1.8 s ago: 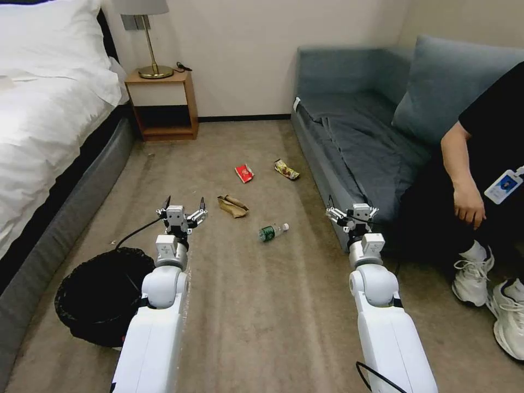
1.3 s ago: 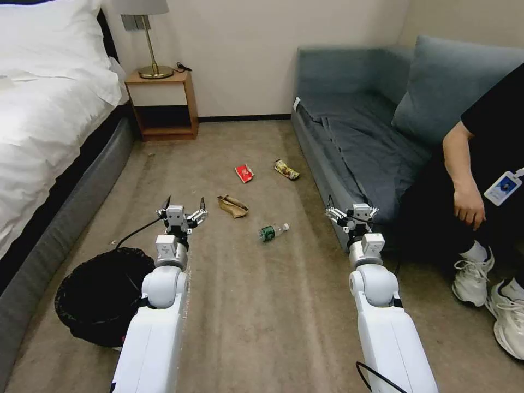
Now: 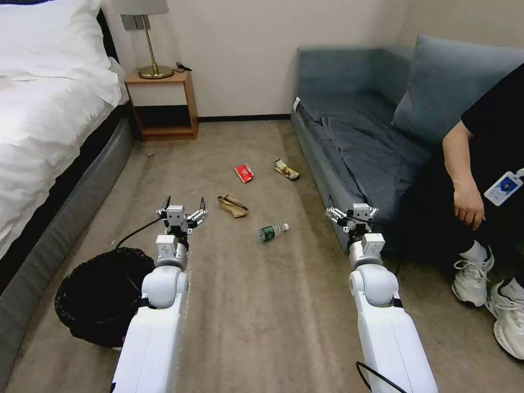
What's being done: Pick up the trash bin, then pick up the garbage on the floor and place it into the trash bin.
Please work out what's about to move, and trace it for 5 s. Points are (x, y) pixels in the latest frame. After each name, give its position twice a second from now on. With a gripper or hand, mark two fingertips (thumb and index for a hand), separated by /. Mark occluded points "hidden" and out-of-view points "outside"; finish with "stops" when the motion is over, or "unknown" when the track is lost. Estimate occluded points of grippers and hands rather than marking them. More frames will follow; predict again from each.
robot's left gripper: (170, 200)/(203, 200) (170, 200)/(203, 200) (164, 197)/(197, 196) (163, 204)/(197, 205) (137, 192)/(174, 198) (121, 202)/(156, 211) (122, 201)/(157, 210) (106, 199)/(141, 213) (74, 220)/(107, 238) (39, 238)/(77, 254) (47, 274)/(82, 285)
robot's right gripper: (363, 196)/(330, 197) (363, 196)/(330, 197) (384, 206)/(349, 204) (421, 234)/(382, 226) (420, 255)/(379, 247) (416, 258)/(376, 254) (418, 257)/(378, 253) (430, 262)/(390, 256) (429, 265)/(389, 259) (421, 258)/(382, 254) (413, 260)/(376, 256)

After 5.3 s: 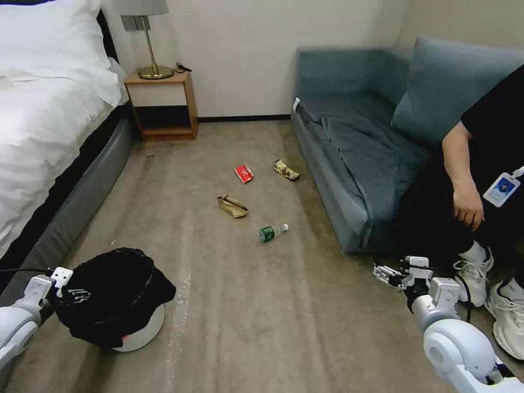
trash bin with black liner: (114, 299) (114, 299) (120, 291) (128, 283) (137, 275) (142, 265) (134, 249) (131, 236) (130, 227) stops
robot's left gripper: (55, 279)/(90, 290) (65, 274)/(92, 282) (79, 274)/(92, 278) (82, 275)/(94, 279) (97, 263)/(108, 266) (108, 243)/(112, 244) (103, 227)/(106, 228) (102, 214)/(105, 214) (101, 203)/(103, 203) (98, 200)/(100, 201) (97, 204)/(99, 205)
robot's right gripper: (412, 262)/(375, 258) (409, 269)/(372, 266) (413, 274)/(375, 271) (412, 277)/(375, 273) (414, 279)/(376, 275) (416, 278)/(378, 273) (418, 279)/(380, 273) (419, 278)/(380, 272) (394, 247)/(357, 249) (379, 248)/(343, 253) (371, 252)/(336, 258)

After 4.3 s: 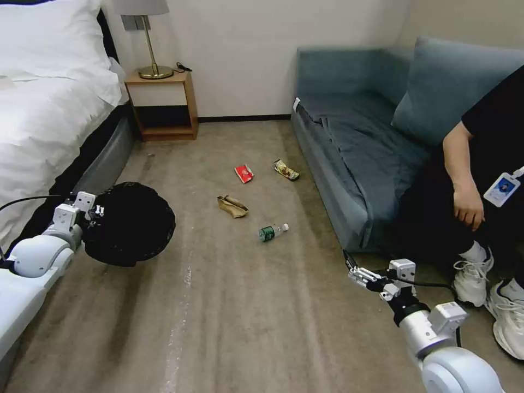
trash bin with black liner: (129, 223) (128, 228) (127, 232) (127, 234) (126, 235) (126, 236) (125, 235) (124, 235) stops
plastic bottle with green label: (273, 233) (273, 233) (273, 233) (273, 236) (273, 246) (273, 255) (274, 267) (276, 282) (276, 298) (277, 313) (277, 329)
crumpled brown paper bag: (233, 206) (233, 206) (233, 206) (233, 209) (232, 217) (231, 225) (230, 235) (230, 246) (228, 258) (227, 270) (224, 282)
human hand: (456, 215)/(474, 230) (456, 216)/(474, 230) (456, 216)/(474, 231) (460, 221)/(479, 237) (471, 234)/(491, 251) (482, 247)/(503, 265) (498, 265)/(515, 281) outside outside outside outside
robot's left gripper: (99, 200)/(102, 201) (98, 203)/(100, 203) (98, 206)/(100, 207) (98, 211)/(101, 212) (97, 209)/(99, 210) (99, 212)/(101, 212) (99, 211)/(102, 212) (96, 211)/(98, 212) stops
robot's right gripper: (381, 248)/(345, 252) (374, 250)/(339, 255) (370, 252)/(335, 259) (369, 253)/(335, 259) (368, 253)/(334, 259) (366, 252)/(332, 259) (363, 248)/(329, 256) (364, 231)/(330, 241) (356, 236)/(323, 248) (350, 241)/(317, 254) (338, 262)/(307, 276)

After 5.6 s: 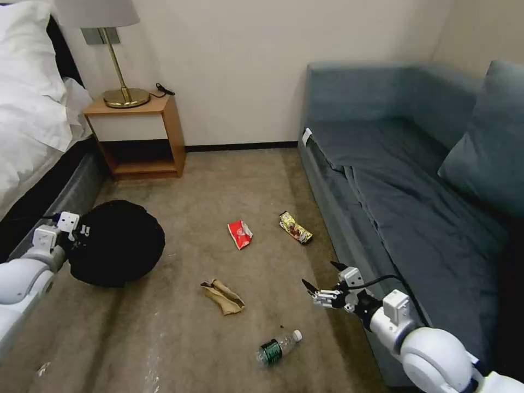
trash bin with black liner: (116, 243) (105, 255) (88, 254) (84, 260) (76, 269) (70, 276) (68, 283) (66, 289) (79, 287) (108, 277) (124, 273)
plastic bottle with green label: (278, 349) (278, 350) (278, 350) (278, 350) (279, 350) (279, 345) (275, 348) (273, 345) (249, 304) (209, 272) (148, 254)
robot's left gripper: (86, 220)/(89, 220) (70, 233)/(73, 234) (51, 230)/(54, 231) (48, 242)/(51, 242) (37, 247)/(40, 247) (28, 256)/(32, 256) (26, 263)/(29, 263) (21, 270)/(25, 270) (32, 270)/(36, 270) (72, 254)/(75, 255) (87, 253)/(90, 253)
robot's right gripper: (332, 263)/(303, 281) (320, 297)/(297, 324) (307, 323)/(291, 354) (284, 338)/(270, 371) (280, 340)/(269, 373) (281, 339)/(270, 370) (277, 338)/(269, 361) (273, 346)/(270, 355) (254, 304)/(250, 312) (207, 269)/(203, 277) (150, 256)/(144, 264)

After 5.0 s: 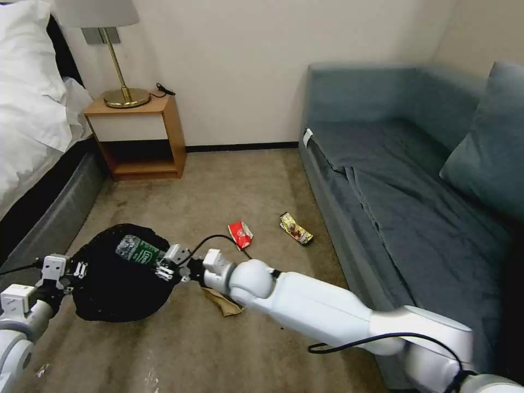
trash bin with black liner: (124, 273) (134, 275) (130, 278) (112, 274) (92, 273) (96, 281) (98, 289) (96, 293) (95, 293) (101, 291) (113, 284)
plastic bottle with green label: (148, 254) (129, 252) hidden hidden (113, 290) (119, 297) (122, 303) (119, 307) (119, 307) (124, 305) (134, 299)
crumpled brown paper bag: (224, 299) (224, 299) hidden hidden (224, 299) (224, 299) (224, 299) (221, 297) (222, 294) (218, 279) (198, 249)
robot's left gripper: (87, 253)/(90, 253) (98, 256)/(101, 256) (92, 258)/(95, 258) (77, 255)/(80, 255) (48, 251)/(51, 251) (51, 263)/(54, 263) (54, 271)/(57, 271) (52, 272)/(55, 272) (50, 275)/(54, 275) (51, 275)/(54, 275) (67, 265)/(70, 265)
robot's right gripper: (150, 256)/(144, 264) (135, 254)/(128, 262) (144, 258)/(123, 284) (165, 246)/(142, 276) (203, 258)/(185, 284) (225, 277)/(212, 302) (234, 287)/(222, 312) (237, 290)/(226, 311) (233, 294)/(226, 306) (227, 286)/(227, 286) (211, 257)/(211, 257)

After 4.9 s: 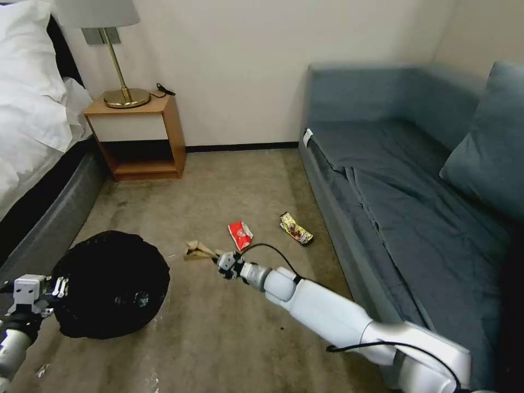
trash bin with black liner: (111, 285) (126, 277) (136, 271) (137, 270) (133, 269) (125, 267) (109, 266) (79, 274) (70, 275) (78, 271) (85, 267)
plastic bottle with green label: (132, 300) (145, 292) (155, 287) hidden hidden hidden (127, 287) (100, 293) (92, 294) (97, 291) (103, 288)
crumpled brown paper bag: (204, 254) (159, 218) (128, 218) (122, 242) (131, 255) (135, 263) (128, 266) (103, 271) (94, 271) (101, 268) (108, 266)
robot's left gripper: (64, 267)/(67, 267) (95, 255)/(97, 255) (96, 251)/(98, 252) (102, 250)/(105, 250) (94, 250)/(97, 250) (88, 246)/(91, 246) (64, 248)/(67, 248) (34, 258)/(37, 258) (13, 263)/(17, 263) (20, 255)/(24, 255) (45, 248)/(48, 248)
robot's right gripper: (213, 262)/(212, 263) (176, 204)/(176, 204) (143, 234)/(143, 234) (135, 255)/(135, 255) (142, 255)/(131, 269) (158, 254)/(135, 283) (187, 205)/(155, 223) (249, 210)/(219, 219) (290, 232)/(261, 240) (303, 233)/(273, 238) (299, 229)/(270, 234)

